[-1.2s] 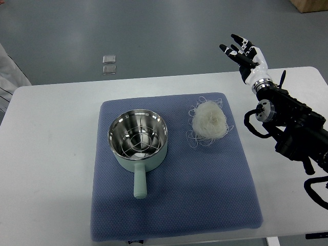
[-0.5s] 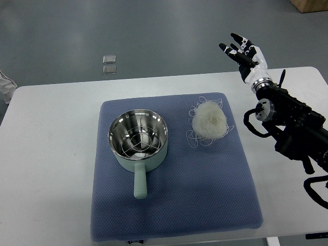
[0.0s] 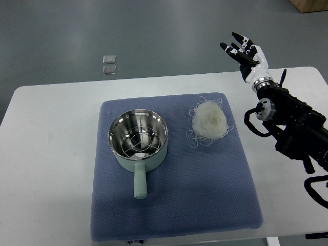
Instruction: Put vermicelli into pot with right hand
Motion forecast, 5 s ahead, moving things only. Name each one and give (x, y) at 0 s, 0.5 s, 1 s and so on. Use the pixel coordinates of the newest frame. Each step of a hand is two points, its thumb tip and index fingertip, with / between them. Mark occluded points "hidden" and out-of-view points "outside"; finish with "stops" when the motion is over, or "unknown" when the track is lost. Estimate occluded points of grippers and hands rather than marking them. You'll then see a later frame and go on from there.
white vermicelli bundle: (210, 121) (210, 121) (210, 121) (210, 121) (210, 121) (210, 121) (210, 121) (210, 123) (210, 125) (211, 128) (208, 117)
right robot hand: (229, 52)/(221, 44) (228, 51)/(220, 44) (224, 44)/(215, 37) (204, 72)/(195, 48) (208, 91)/(195, 71) (211, 109)/(195, 93) (215, 127)/(195, 115) (214, 128)/(196, 117) (212, 130)/(198, 119) (211, 131)/(199, 121) (208, 114)/(195, 106)

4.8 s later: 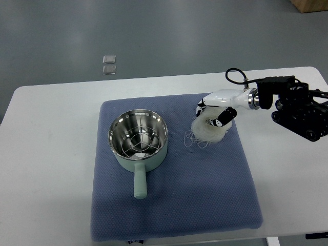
white vermicelli bundle: (211, 125) (203, 98) (188, 82) (157, 91) (130, 100) (133, 117) (135, 130) (135, 133) (135, 136) stops
right robot hand: (210, 123)/(197, 115) (203, 95)/(191, 86) (189, 77)/(176, 67) (158, 83)/(143, 74) (131, 91)/(113, 81) (135, 110)/(118, 100) (137, 117)/(122, 104) (137, 94)/(121, 75) (141, 74)/(126, 49) (179, 66)/(167, 48) (218, 59)/(208, 47)

